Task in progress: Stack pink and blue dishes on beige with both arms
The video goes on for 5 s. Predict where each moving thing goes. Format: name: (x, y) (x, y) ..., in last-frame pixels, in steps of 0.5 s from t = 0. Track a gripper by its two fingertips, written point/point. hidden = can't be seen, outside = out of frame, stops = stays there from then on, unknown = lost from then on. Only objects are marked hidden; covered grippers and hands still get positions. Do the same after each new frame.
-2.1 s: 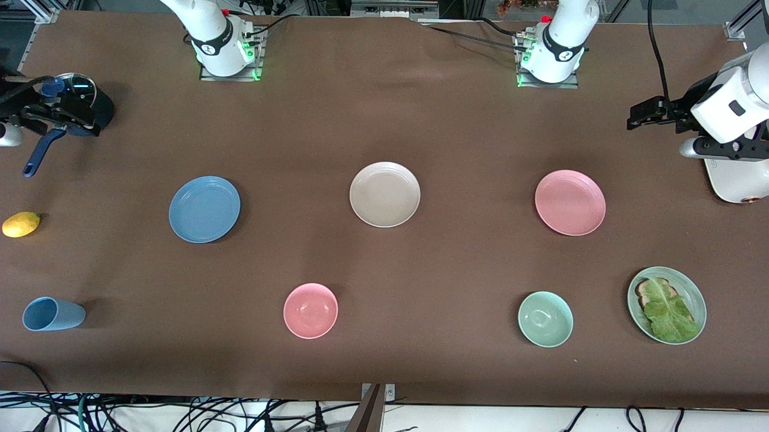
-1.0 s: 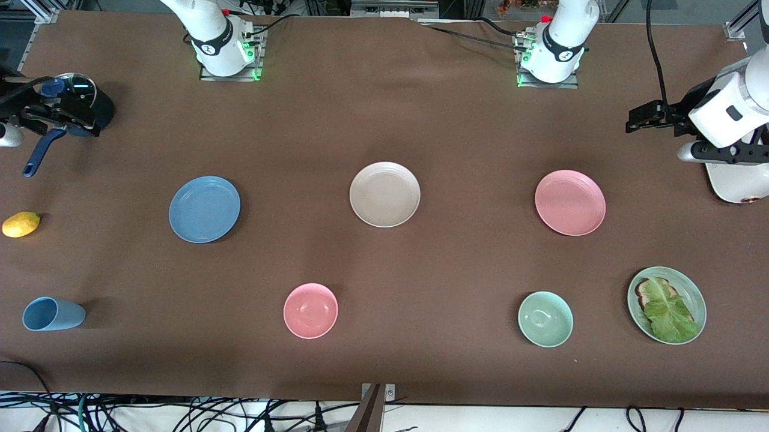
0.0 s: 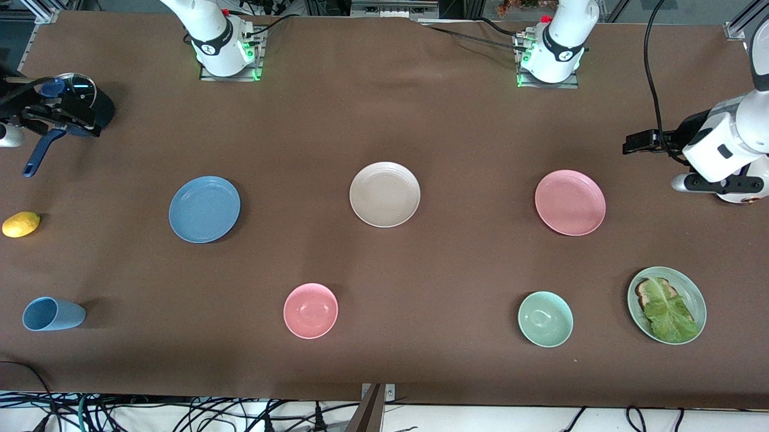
robot's left gripper: (625, 149)/(667, 151) (620, 180)/(660, 180) (622, 197)/(659, 197) (609, 196)/(641, 197) (608, 189)/(635, 193) (603, 196)/(627, 201) (599, 200)/(621, 206) (589, 205)/(611, 211) (587, 201)/(609, 208) (595, 203)/(607, 207) (597, 204)/(602, 206)

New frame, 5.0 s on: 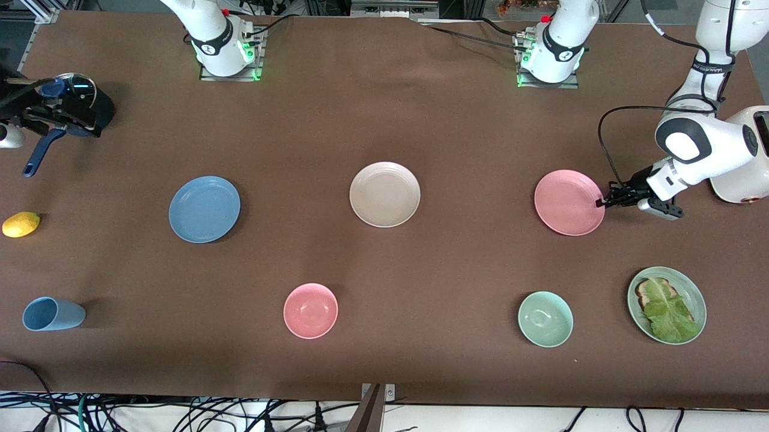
pink plate: (570, 202) (568, 200) (571, 203) (528, 203) (484, 203) (440, 202) (411, 203) (398, 201) (392, 196) stops
robot's left gripper: (597, 204)/(602, 206) (599, 205)/(600, 206) (601, 208)/(602, 209) (564, 213)/(565, 213) (514, 210)/(516, 210) (475, 204)/(476, 205) (443, 207)/(444, 207) (432, 203)/(434, 203) (424, 196)/(426, 196) (424, 195)/(428, 195) (422, 200)/(442, 201)

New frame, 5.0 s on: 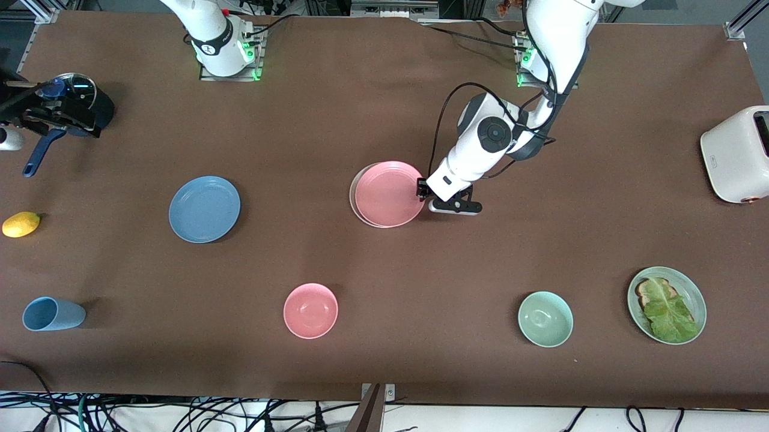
blue plate: (204, 209) (204, 209) (204, 209) (204, 209) (205, 209) (208, 210) (215, 212) (240, 205) (308, 202) (373, 200) (381, 194)
robot's left gripper: (421, 198)/(439, 200) (446, 201)/(477, 204) (537, 210)/(568, 217) (601, 202)/(635, 210) (612, 191)/(651, 198) (625, 172)/(667, 178) (634, 158)/(682, 163) (639, 143)/(686, 145) (638, 140)/(683, 141) (631, 125)/(676, 127) (628, 125)/(674, 127)
robot's right gripper: (49, 132)/(97, 134) (105, 155)/(145, 155) (136, 186)/(170, 187) (150, 204)/(176, 203) (169, 215)/(183, 213) (171, 217)/(182, 215) (179, 216)/(180, 216) (201, 214)/(201, 214) (272, 203)/(274, 203) (338, 195)/(339, 195) (347, 193)/(348, 193)

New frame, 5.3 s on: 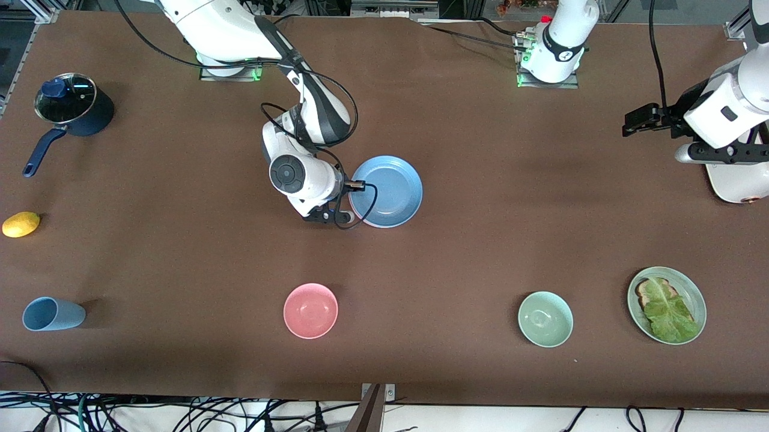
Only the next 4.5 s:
robot's right gripper: (350, 189)/(351, 189) (346, 189)/(350, 189) (318, 197)/(346, 197) (233, 202)/(271, 205) (141, 192)/(182, 196) (82, 159)/(126, 163) (84, 161)/(128, 164) (85, 162)/(129, 164) (66, 160)/(113, 163) (40, 146)/(87, 150)

